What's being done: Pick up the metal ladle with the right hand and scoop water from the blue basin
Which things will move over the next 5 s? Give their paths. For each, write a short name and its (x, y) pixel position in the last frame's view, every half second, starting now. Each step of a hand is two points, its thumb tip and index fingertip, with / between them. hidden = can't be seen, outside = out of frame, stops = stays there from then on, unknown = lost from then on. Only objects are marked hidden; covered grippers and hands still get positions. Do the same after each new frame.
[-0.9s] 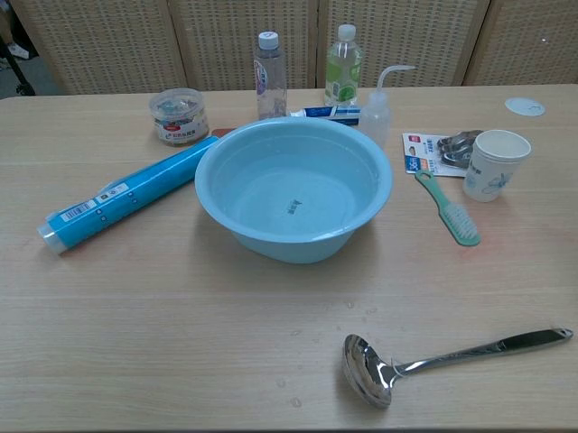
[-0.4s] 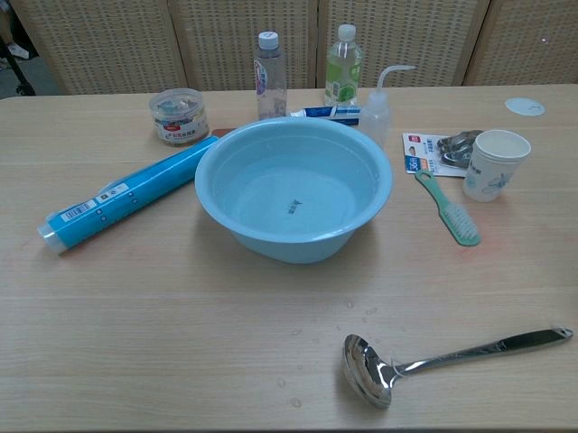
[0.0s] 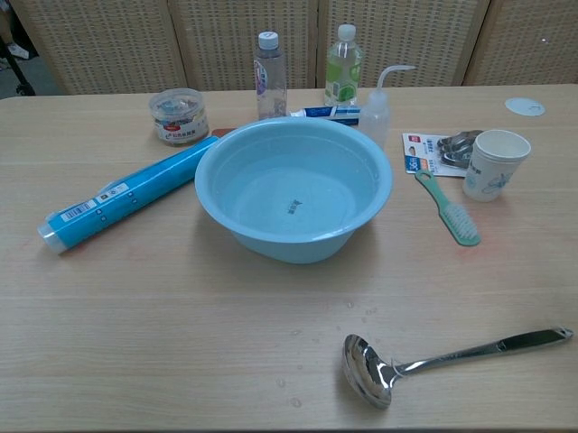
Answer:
metal ladle: (433, 361) (433, 361) (433, 361) (433, 361) (433, 361) (433, 366) (428, 371) (458, 369) (473, 313) (476, 235) (459, 159)
right robot hand: outside (558, 309)/(508, 257) (529, 324)/(489, 284) (522, 348)/(490, 315) (517, 357)/(489, 328) (510, 345)/(498, 334) (506, 346)/(493, 336) (527, 310)/(509, 297) (551, 251)/(535, 235) (568, 180)/(559, 159) (564, 105)/(554, 86)

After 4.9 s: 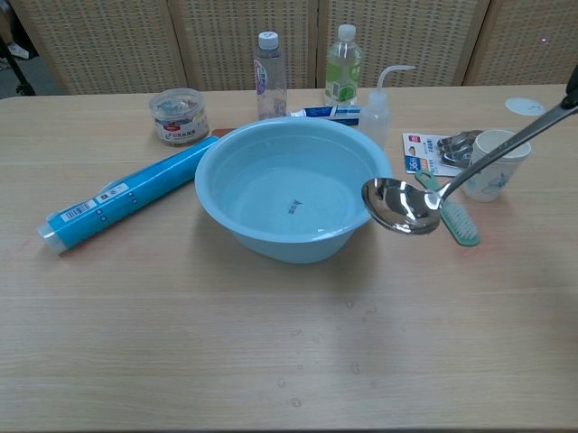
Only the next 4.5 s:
metal ladle: (470, 169) (418, 123) (373, 90) (366, 107) (369, 121) (368, 141) (365, 168) (366, 170) (374, 148) (381, 125)
right robot hand: (576, 115)/(569, 93) (507, 69)/(496, 58) (443, 39)/(431, 35) (417, 62)/(409, 54) (411, 74)/(403, 66) (407, 93)/(398, 85) (406, 123)/(397, 115) (411, 130)/(403, 121) (426, 106)/(417, 98) (435, 84)/(427, 77)

